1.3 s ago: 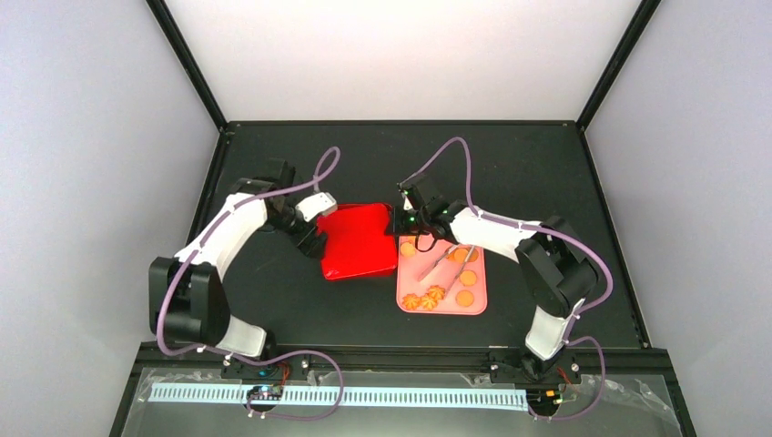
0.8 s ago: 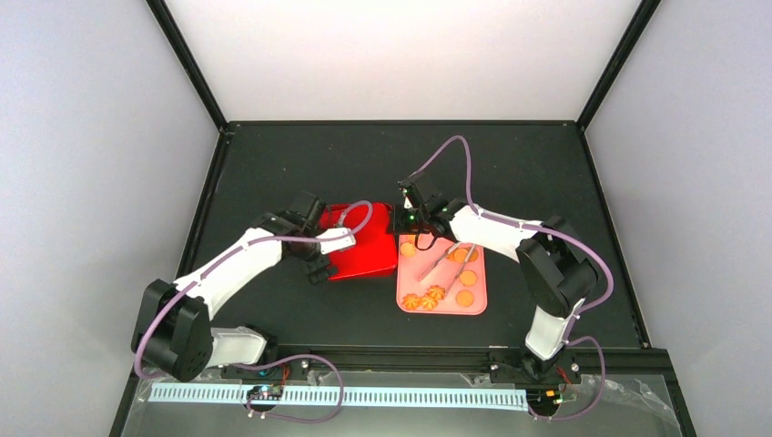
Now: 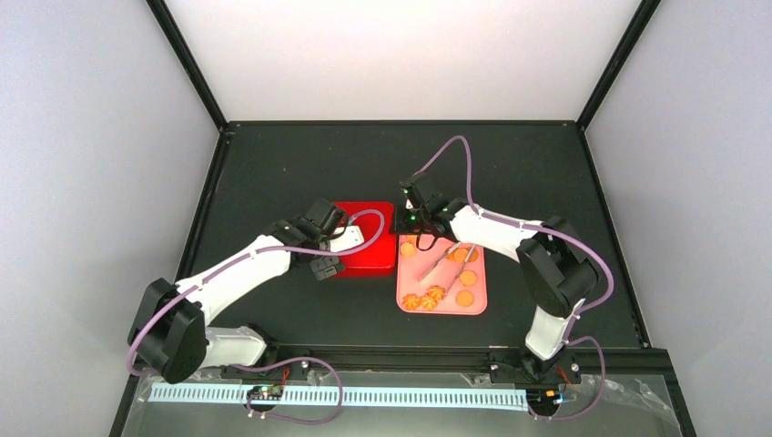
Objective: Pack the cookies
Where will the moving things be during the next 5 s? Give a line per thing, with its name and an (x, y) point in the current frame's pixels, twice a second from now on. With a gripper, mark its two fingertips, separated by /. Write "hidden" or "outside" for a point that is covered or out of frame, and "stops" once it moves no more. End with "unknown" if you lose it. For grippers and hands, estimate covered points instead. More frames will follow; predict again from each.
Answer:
left gripper: (320, 279)/(344, 268) (326, 276)/(349, 264) (334, 277)/(359, 267) (340, 285)/(366, 279) (343, 285)/(368, 280) (339, 288)/(365, 284) (341, 285)/(366, 281) (339, 288)/(364, 285) (340, 286)/(366, 281) (342, 279)/(367, 270) (337, 266)/(359, 253)
right gripper: (394, 210)/(391, 233) (397, 203)/(393, 225) (392, 178)/(388, 199) (384, 168)/(379, 188) (379, 183)/(374, 202) (378, 189)/(373, 207) (380, 186)/(375, 205) (384, 196)/(382, 213) (390, 175)/(386, 194) (402, 174)/(396, 194) (403, 199)/(395, 218)

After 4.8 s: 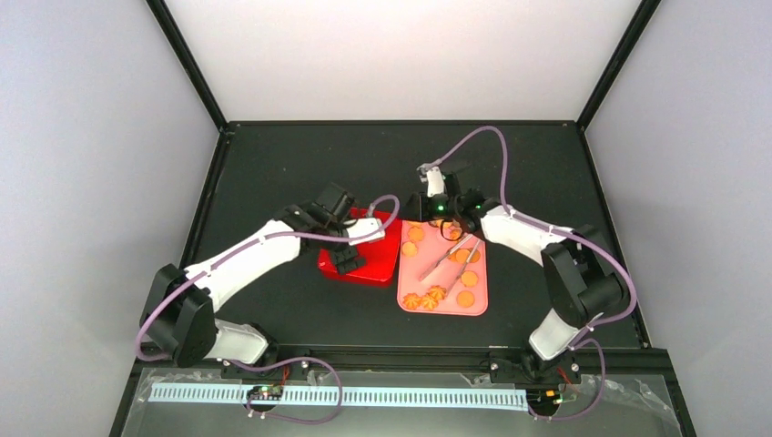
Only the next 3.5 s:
left gripper: (341, 274)/(365, 263) (332, 257)/(351, 242) (321, 233)/(335, 217) (302, 201)/(312, 186) (301, 228)/(309, 212) (300, 235)/(308, 214) stops
right gripper: (409, 198)/(402, 218) (397, 200)/(388, 218) (389, 195)/(387, 210) (397, 183)/(407, 197) (470, 210)/(471, 230) (519, 222)/(516, 238) (508, 215)/(506, 231) (507, 209)/(504, 225)

